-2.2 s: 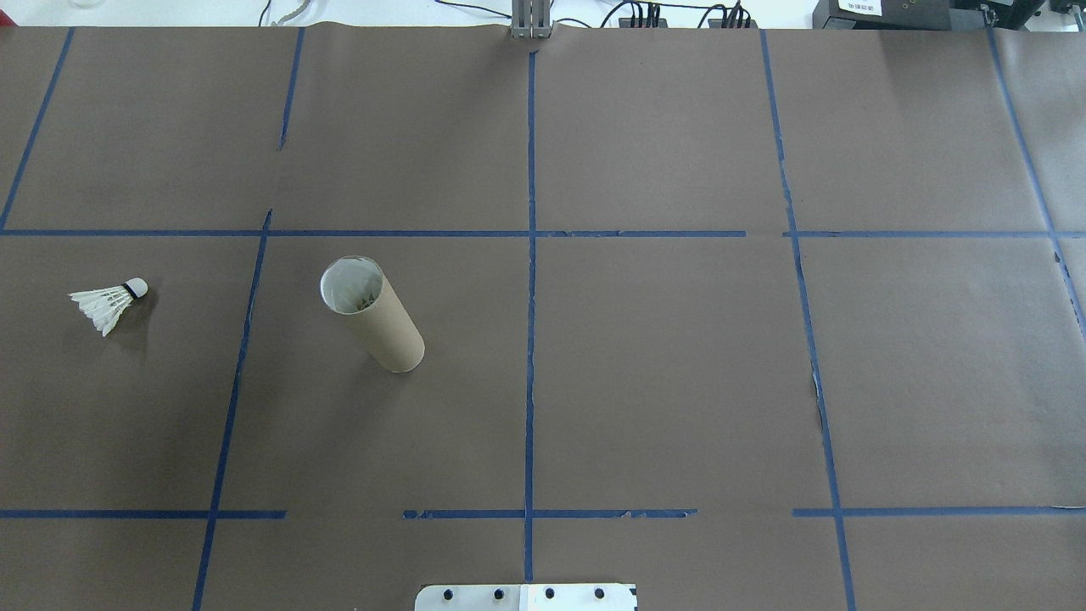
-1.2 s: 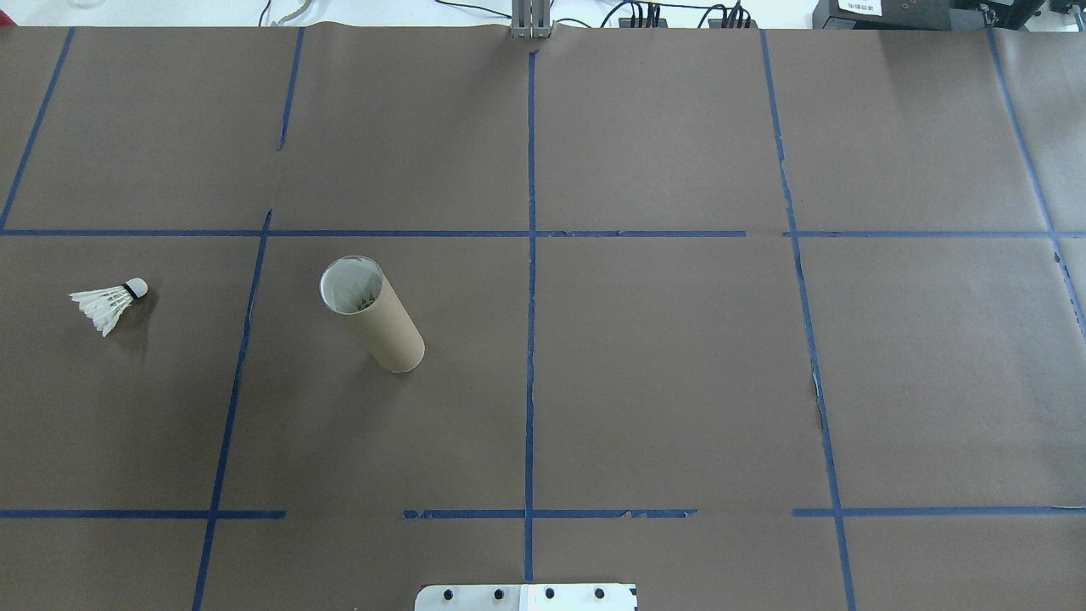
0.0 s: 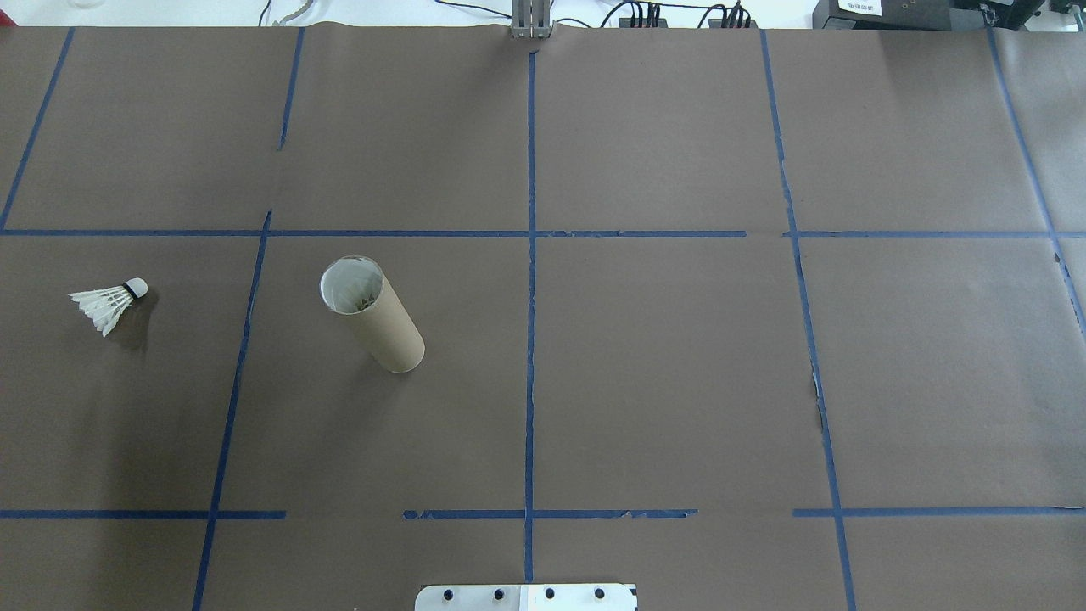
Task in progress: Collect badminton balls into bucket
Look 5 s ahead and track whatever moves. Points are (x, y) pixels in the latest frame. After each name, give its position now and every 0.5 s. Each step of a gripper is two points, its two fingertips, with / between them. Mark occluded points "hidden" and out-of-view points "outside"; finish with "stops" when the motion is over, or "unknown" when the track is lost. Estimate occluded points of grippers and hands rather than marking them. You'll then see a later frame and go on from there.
white feather shuttlecock: (107, 305) (107, 305) (107, 305) (107, 305) (106, 304) (105, 302) (108, 302) (118, 298) (137, 289) (127, 250) (115, 204)
black gripper: outside outside (39, 276)/(14, 321) (79, 270)/(53, 315) (106, 264)/(82, 306) (120, 264)/(95, 301) (119, 273)/(101, 297) (120, 285)/(115, 291) (139, 273)/(134, 279) (131, 235)/(127, 242) (123, 188)/(120, 195)

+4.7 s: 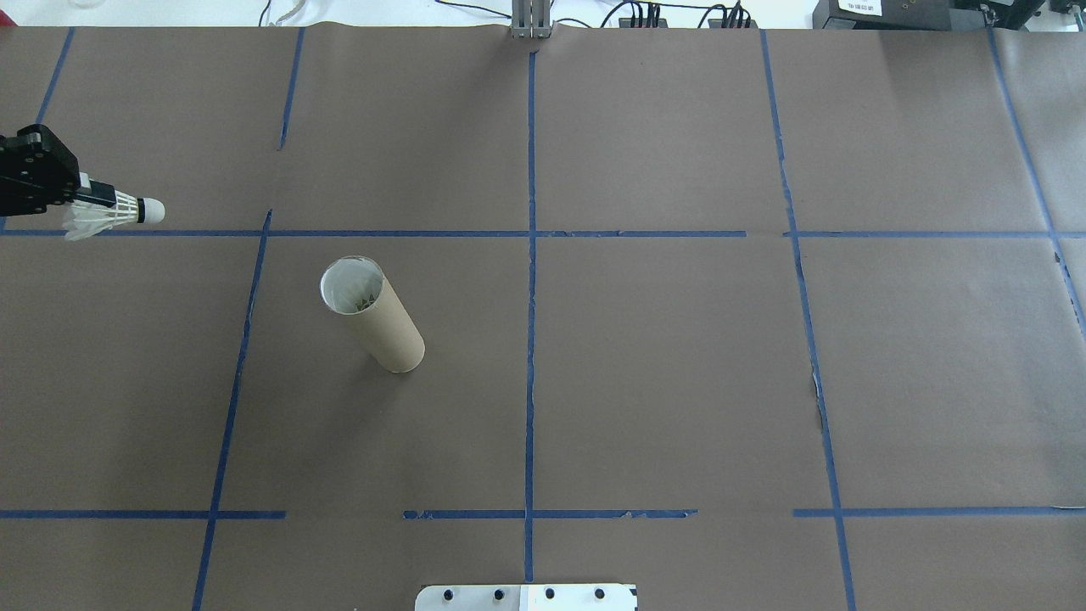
white feather shuttlecock: (107, 212) (122, 198) (180, 183) (236, 209) (297, 238) (333, 264) (343, 283) stops
black gripper: (114, 197)/(110, 204) (131, 181)/(128, 189) (203, 164)/(198, 172) (269, 196)/(264, 203) (336, 229)/(330, 234) (370, 255)/(363, 259) (377, 274)/(370, 277) (384, 277)/(362, 280) (396, 265)/(351, 270) (389, 237)/(333, 240) (295, 135)/(240, 128)

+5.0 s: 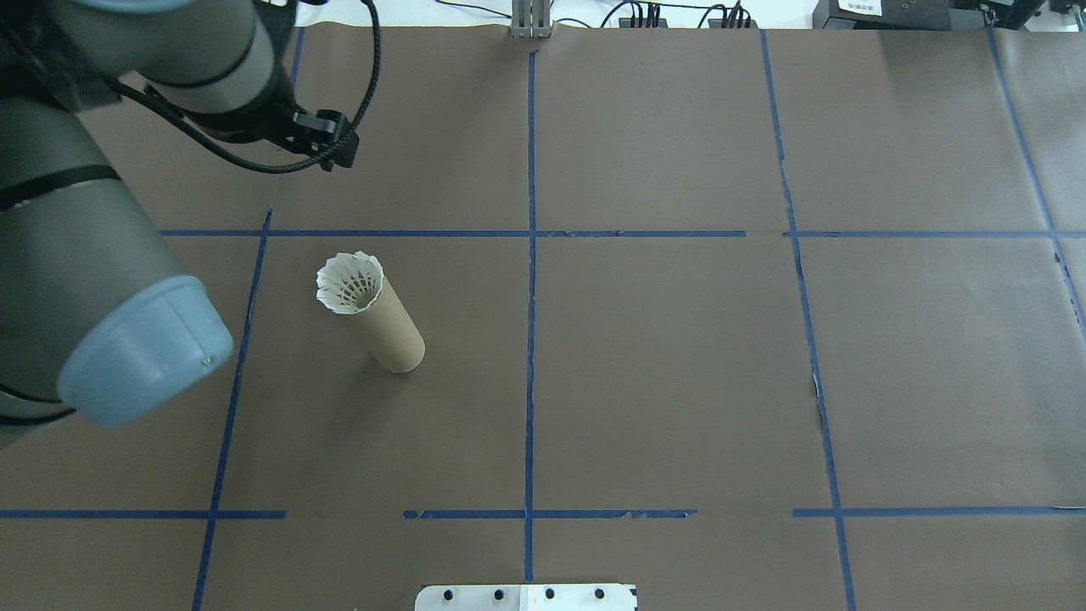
black gripper: (297, 136)/(241, 129) (204, 101)/(151, 91) (119, 88)/(71, 75) outside outside outside outside outside outside outside outside

